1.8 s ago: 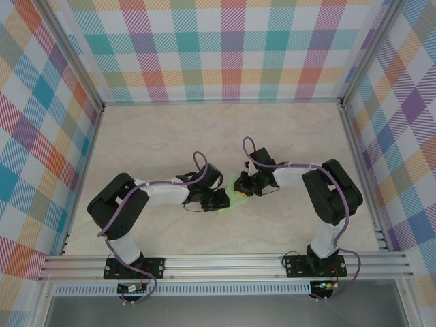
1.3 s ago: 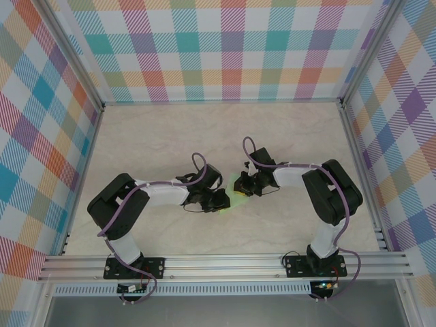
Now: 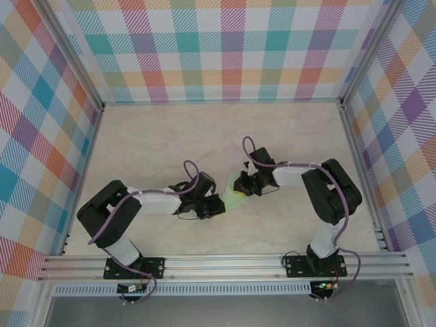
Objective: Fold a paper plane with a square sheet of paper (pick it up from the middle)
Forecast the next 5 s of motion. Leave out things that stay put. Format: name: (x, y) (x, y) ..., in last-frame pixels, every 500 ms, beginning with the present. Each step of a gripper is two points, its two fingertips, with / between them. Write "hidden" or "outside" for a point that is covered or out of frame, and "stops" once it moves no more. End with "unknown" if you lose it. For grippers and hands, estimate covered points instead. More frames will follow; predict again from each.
robot's left gripper: (222, 213)/(224, 212) (215, 217)/(218, 216) (226, 204)/(227, 204) (223, 207)/(223, 207) stops
robot's right gripper: (234, 191)/(235, 192) (234, 191)/(235, 192) (234, 191)/(235, 192) (234, 191)/(235, 191) (228, 192)/(229, 193) (226, 201)/(228, 201) (228, 197)/(229, 197) (239, 178)/(240, 178) (246, 166)/(248, 166) (230, 195)/(231, 195) (233, 190)/(234, 191)

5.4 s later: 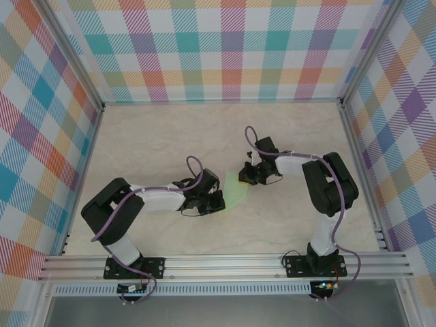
light green folded paper: (234, 191) (234, 191) (234, 191) (234, 191) (232, 189) (228, 175) (226, 167) (225, 166) (224, 166) (217, 166) (195, 162)
robot's left gripper: (222, 208)/(223, 208) (222, 208)/(223, 208) (214, 194)/(224, 192) (203, 201)/(216, 196) (203, 201)/(217, 195) (206, 190)/(220, 179) (215, 182)/(224, 169) (215, 182)/(222, 169) (216, 173)/(219, 166) (215, 173)/(216, 172) (188, 168)/(189, 168)
robot's right gripper: (240, 180)/(241, 181) (251, 169)/(253, 170) (243, 182)/(252, 187) (232, 186)/(238, 189) (229, 185)/(231, 187) (226, 165)/(226, 165) (224, 158)/(224, 159) (224, 156)/(224, 157) (223, 160)/(223, 160) (223, 162)/(226, 166) (242, 164)/(258, 171)

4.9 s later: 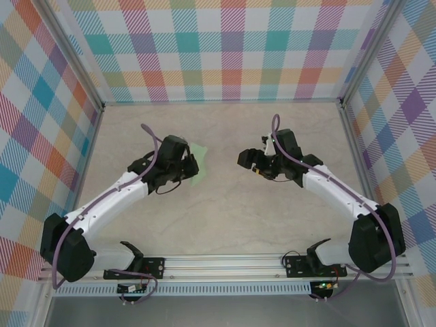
light green folded paper: (195, 162) hidden (193, 184) (193, 184) (197, 186) (201, 190) (206, 193) stops
robot's left gripper: (195, 168)/(196, 167) (182, 179)/(184, 180) (198, 186)/(212, 187) (162, 188)/(182, 179) (147, 199)/(164, 184) (151, 199)/(168, 185) (159, 197)/(176, 183) (165, 197)/(181, 184) (175, 200)/(189, 188) (193, 202)/(201, 195) (196, 206)/(204, 197)
robot's right gripper: (238, 161)/(252, 169) (251, 174)/(268, 181) (255, 177)/(273, 185) (209, 187)/(224, 188) (185, 194)/(197, 194) (190, 197)/(201, 196) (208, 203)/(218, 200) (207, 194)/(216, 193) (211, 197)/(219, 196) stops

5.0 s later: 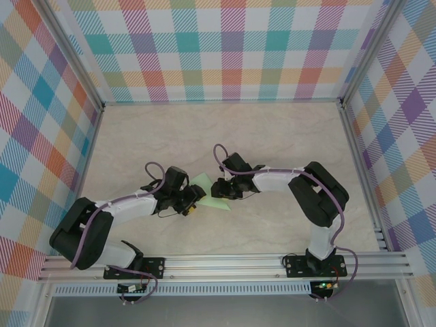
robot's left gripper: (196, 206)/(204, 197) (197, 207)/(204, 198) (198, 204)/(205, 196) (201, 200)/(207, 193) (204, 198)/(207, 195) (205, 197)/(206, 196) (206, 195)/(206, 194) (206, 194)/(206, 193) (205, 195)/(205, 195) (204, 194)/(206, 193) (188, 189)/(196, 182)
robot's right gripper: (213, 195)/(220, 196) (214, 195)/(220, 196) (214, 195)/(220, 196) (214, 195)/(220, 196) (216, 193)/(221, 195) (219, 183)/(232, 188) (222, 201)/(233, 192) (211, 205)/(216, 195) (211, 202)/(213, 196) (210, 198)/(211, 196) (211, 193)/(211, 193)

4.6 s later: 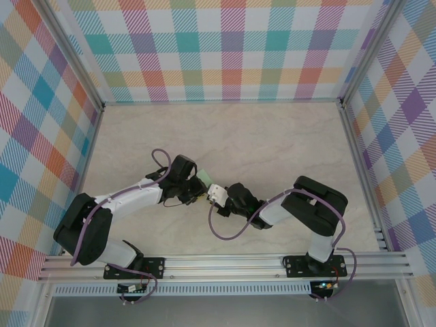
robot's left gripper: (203, 194)/(206, 192) (188, 189)/(195, 181) (191, 191)/(198, 184) (197, 190)/(202, 185) (203, 189)/(207, 185) (207, 188)/(211, 186) (209, 189)/(212, 187) stops
robot's right gripper: (211, 198)/(211, 197) (212, 193)/(212, 192) (213, 192)/(213, 192) stops

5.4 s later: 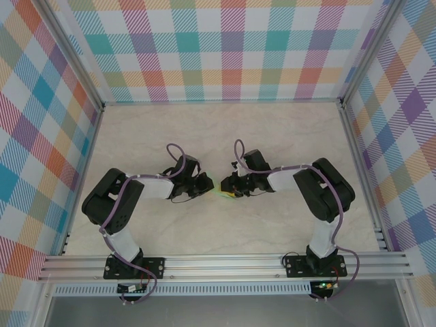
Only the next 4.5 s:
robot's right gripper: (219, 190)/(222, 192) (224, 195)/(225, 195) (226, 196)/(228, 197) (231, 198)/(232, 198) (231, 192)/(235, 193) (221, 197)/(224, 197) (225, 198)/(228, 198) (229, 198)/(231, 198) (231, 199)/(234, 199) (234, 201)/(236, 201)

